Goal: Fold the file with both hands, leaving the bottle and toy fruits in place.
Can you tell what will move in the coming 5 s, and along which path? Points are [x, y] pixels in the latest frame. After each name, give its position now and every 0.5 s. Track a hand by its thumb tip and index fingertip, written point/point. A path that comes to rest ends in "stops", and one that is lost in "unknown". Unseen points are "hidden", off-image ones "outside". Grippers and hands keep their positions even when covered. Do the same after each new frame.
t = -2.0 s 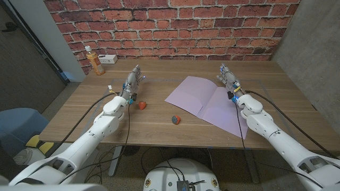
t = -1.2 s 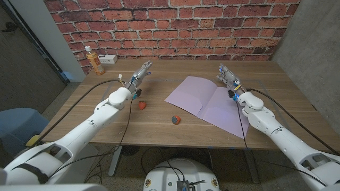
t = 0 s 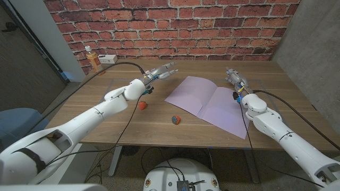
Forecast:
left robot hand: [177, 70]/[175, 63] [185, 75]/[184, 68] [191, 81]/[191, 74] [194, 87]/[197, 80] [194, 92]/[200, 85] [198, 96]/[201, 92] [199, 99]/[201, 96] stops
right robot hand: [226, 79]/[227, 68] [229, 80]/[230, 70] [234, 82]/[235, 72] [240, 86]/[240, 76] [244, 89]/[242, 80] [246, 92]/[244, 84] [247, 94]/[245, 87] [247, 94]/[246, 87] [247, 94]/[245, 85] [250, 93]/[248, 85] [251, 89]/[249, 81]

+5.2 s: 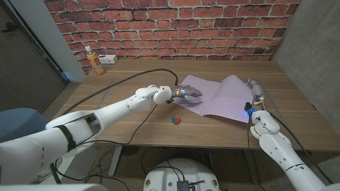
purple paper file: [213, 98] [212, 95] [212, 92] [206, 89] [198, 88] [196, 89] stops
left robot hand: [201, 99]/[202, 94] [202, 99]/[203, 94] [202, 99]/[203, 94] [202, 99]/[203, 94] [202, 99]/[203, 94] [202, 99]/[203, 94] [202, 99]/[203, 94] [201, 98]/[203, 92] [198, 92]/[199, 84] [194, 86]/[195, 76] [191, 77]/[189, 67]
right robot hand: [250, 86]/[249, 80] [258, 75]/[252, 74] [254, 72]/[246, 73] [242, 67]/[232, 70] [238, 63]/[225, 62] [233, 67]/[222, 66] [221, 75]/[214, 74] [219, 79]/[215, 75] [213, 79]/[209, 76] [206, 80]/[204, 77] [201, 81]/[199, 79]

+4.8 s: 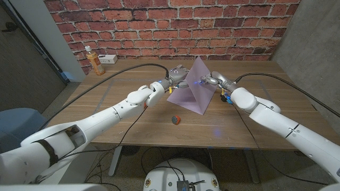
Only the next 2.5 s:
left robot hand: [192, 83]/[193, 72] [188, 69]/[183, 61] [183, 59]/[178, 53] [176, 55]/[176, 49] [169, 58]/[170, 50] [162, 63]/[163, 53]
right robot hand: [202, 81]/[201, 78] [198, 81]/[197, 79] [194, 81]/[193, 82] [195, 76]/[193, 78] [200, 70]/[199, 68] [208, 65]/[209, 58]

